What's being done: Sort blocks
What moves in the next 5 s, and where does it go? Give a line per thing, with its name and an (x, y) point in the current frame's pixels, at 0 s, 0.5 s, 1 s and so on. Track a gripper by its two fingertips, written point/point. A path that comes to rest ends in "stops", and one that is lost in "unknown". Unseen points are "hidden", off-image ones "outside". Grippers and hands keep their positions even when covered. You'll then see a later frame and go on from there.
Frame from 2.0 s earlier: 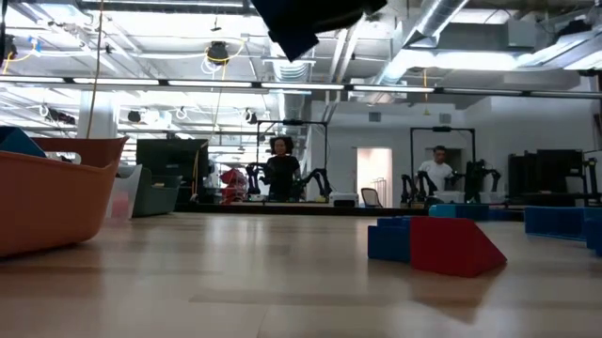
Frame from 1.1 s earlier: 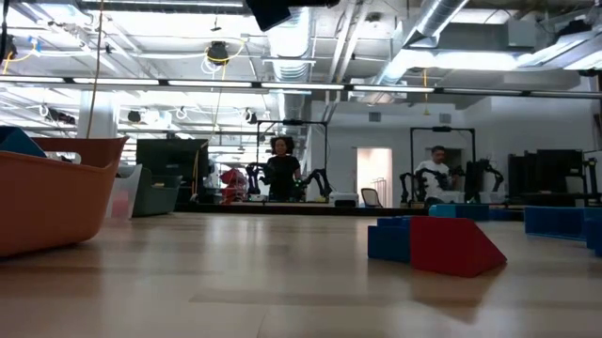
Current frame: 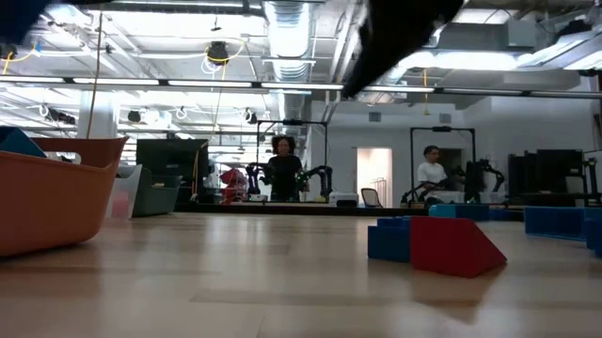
blue studded block: (600, 237) (600, 237) (600, 237) (600, 237) (600, 237) (600, 237) (597, 237) (509, 188) (372, 107) (282, 46) (267, 27)
robot's left gripper: outside outside outside (86, 54)/(59, 22) (112, 60)/(91, 32) (111, 60)/(90, 32) (110, 60)/(90, 33) (105, 62)/(76, 37) (173, 33)/(148, 17) (220, 36)/(210, 26) outside
robot's right gripper: (350, 97)/(346, 95) (400, 118)/(393, 111) (424, 110)/(410, 104) (470, 129)/(436, 135) outside/(571, 154) outside/(582, 188) outside/(582, 235) (588, 228)/(563, 222) (328, 80)/(327, 78) (279, 54)/(283, 54) (266, 45)/(271, 46)

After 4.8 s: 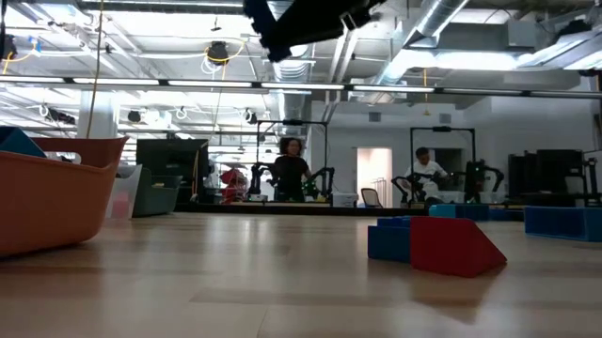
blue studded block: (266, 27) (267, 26) (263, 13) (259, 2) (259, 0) hidden hidden hidden hidden hidden hidden
robot's left gripper: outside outside outside outside outside outside (42, 28)/outside outside outside outside (131, 32)/(106, 8)
robot's right gripper: (269, 43)/(272, 44) (269, 44)/(272, 45) (258, 15)/(262, 16) outside/(259, 2) outside (262, 9)/(274, 15) (350, 97)/(351, 94) (379, 80)/(373, 84) (411, 106)/(396, 110) (425, 138)/(393, 141) (439, 168)/(390, 170)

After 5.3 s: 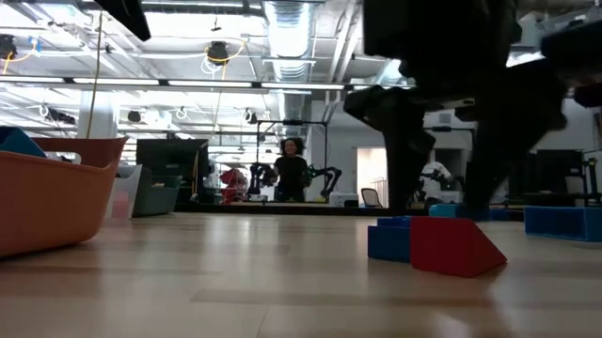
blue studded block: (398, 239) (386, 238) (383, 238) (378, 237) (373, 237) (367, 236) (341, 221) (285, 154) (229, 86) (211, 72) (194, 58)
robot's left gripper: (148, 38)/(127, 20) (151, 40)/(131, 23) (146, 43)/(127, 27) (146, 43)/(127, 27) (146, 43)/(127, 27) (146, 43)/(128, 26) (146, 43)/(128, 26) (167, 68)/(147, 65) (199, 89)/(189, 93) (207, 84)/(195, 88) (227, 70)/(220, 71)
robot's right gripper: (467, 215)/(399, 206) (448, 233)/(389, 220) (425, 231)/(379, 220) (413, 227)/(365, 216) (404, 225)/(360, 216) (408, 251)/(363, 239) (388, 244)/(368, 239) (311, 161)/(306, 157) (251, 104)/(253, 101) (234, 72)/(239, 71) (230, 69)/(236, 69)

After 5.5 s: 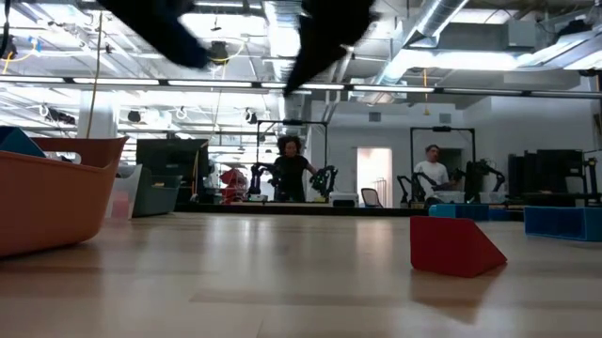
red sloped block: (453, 247) (453, 247) (453, 247) (453, 247) (461, 248) (470, 249) (480, 250) (430, 181) (371, 96) hidden hidden
robot's left gripper: (192, 66)/(183, 63) outside outside outside (101, 45)/(74, 22) (111, 57)/(88, 49) (109, 58)/(87, 49) (108, 58)/(84, 49) (142, 61)/(125, 57) (253, 16)/(255, 10) outside
robot's right gripper: (282, 97)/(284, 93) (346, 140)/(344, 132) (372, 145)/(366, 135) (436, 99)/(424, 92) (459, 90)/(411, 100) (446, 194)/(378, 188) (476, 299)/(409, 271) (427, 272)/(403, 258) (334, 92)/(330, 92) outside outside

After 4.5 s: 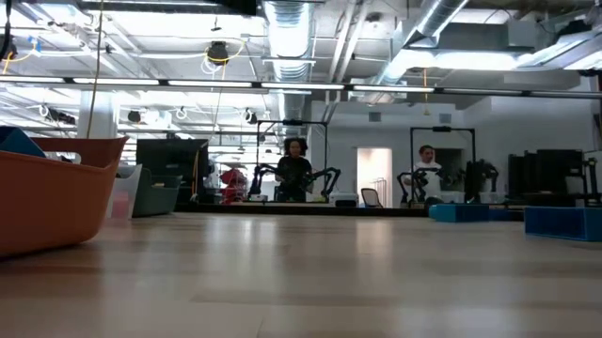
robot's left gripper: (253, 16)/(255, 10) outside outside outside (166, 13)/(163, 1) (152, 83)/(158, 83) (139, 159)/(145, 161) (126, 177)/(134, 181) (181, 124)/(190, 124) (240, 92)/(245, 84) (246, 82)/(250, 74)
robot's right gripper: outside outside outside outside outside outside/(325, 5) outside outside/(340, 8) (390, 116)/(395, 110) (444, 172)/(435, 165) (487, 197)/(465, 194)

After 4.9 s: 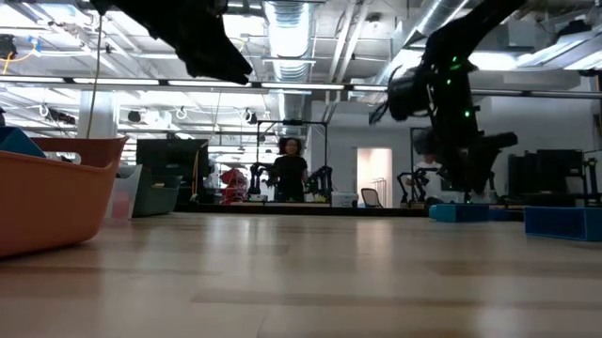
long teal block: (459, 213) (459, 213) (460, 213) (460, 213) (443, 212) (421, 211) (422, 213) (422, 214) (422, 214) (383, 150) (344, 85)
robot's left gripper: (248, 80)/(251, 71) (245, 91)/(249, 85) (240, 99)/(244, 94) (240, 100)/(243, 95) (235, 105)/(238, 101) (230, 110)/(232, 106) (230, 110)/(231, 107) (228, 112)/(230, 109) (228, 112)/(230, 109) (228, 112)/(229, 109) (238, 113)/(236, 113)
robot's right gripper: (483, 192)/(463, 189) (471, 199)/(448, 195) (463, 202)/(442, 199) (470, 216)/(447, 212) (446, 212)/(432, 209) (410, 191)/(398, 187) (407, 195)/(401, 186) (412, 211)/(405, 195) (406, 216)/(403, 202) (399, 204)/(399, 204) (359, 106)/(359, 106)

